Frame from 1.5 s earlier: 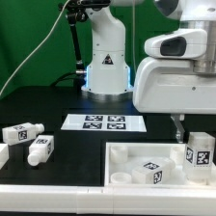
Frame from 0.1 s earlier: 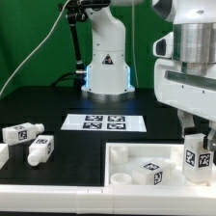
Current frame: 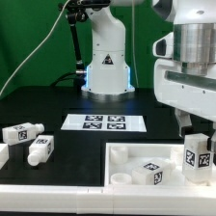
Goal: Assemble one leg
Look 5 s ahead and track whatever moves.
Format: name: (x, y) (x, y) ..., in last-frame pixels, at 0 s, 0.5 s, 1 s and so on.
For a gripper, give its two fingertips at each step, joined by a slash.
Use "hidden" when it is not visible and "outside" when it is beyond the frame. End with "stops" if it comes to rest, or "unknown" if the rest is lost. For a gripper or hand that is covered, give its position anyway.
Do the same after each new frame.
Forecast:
gripper: (191, 140)/(212, 149) (183, 138)/outside (180, 141)/outside (179, 144)/outside (183, 145)/outside (191, 145)/(210, 145) (189, 144)/(209, 147) (193, 143)/(208, 148) (197, 143)/(206, 149) (193, 141)/(211, 152) (185, 141)/outside

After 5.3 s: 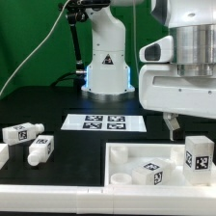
gripper: (182, 142)/outside (184, 146)/outside (182, 148)/outside (193, 147)/(212, 147) (192, 147)/(212, 147) (191, 146)/(209, 149) (196, 145)/(209, 150) (187, 144)/outside (178, 146)/outside (178, 146)/outside (180, 147)/outside

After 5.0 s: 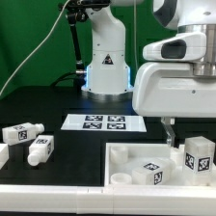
white table leg with tags: (198, 162) (198, 162) (198, 162) (197, 162) (198, 162) (198, 162) (198, 162) (198, 162) (198, 162) (197, 162) (191, 162)
white square tabletop: (164, 168) (164, 168) (164, 168) (164, 168) (164, 168) (164, 168) (164, 168) (164, 168) (163, 168) (161, 167) (156, 166)
white table leg with tags: (153, 171) (153, 171) (153, 171) (153, 171) (153, 171) (153, 171) (153, 171) (153, 171) (153, 171) (152, 171) (148, 169)
gripper: (180, 147)/outside (190, 147)/(211, 147) (190, 147)/(210, 148) (191, 146)/(209, 149) (193, 145)/(207, 150) (182, 144)/outside (177, 146)/outside (178, 148)/outside (188, 149)/(210, 149) (190, 148)/(209, 149) (187, 147)/(207, 151)

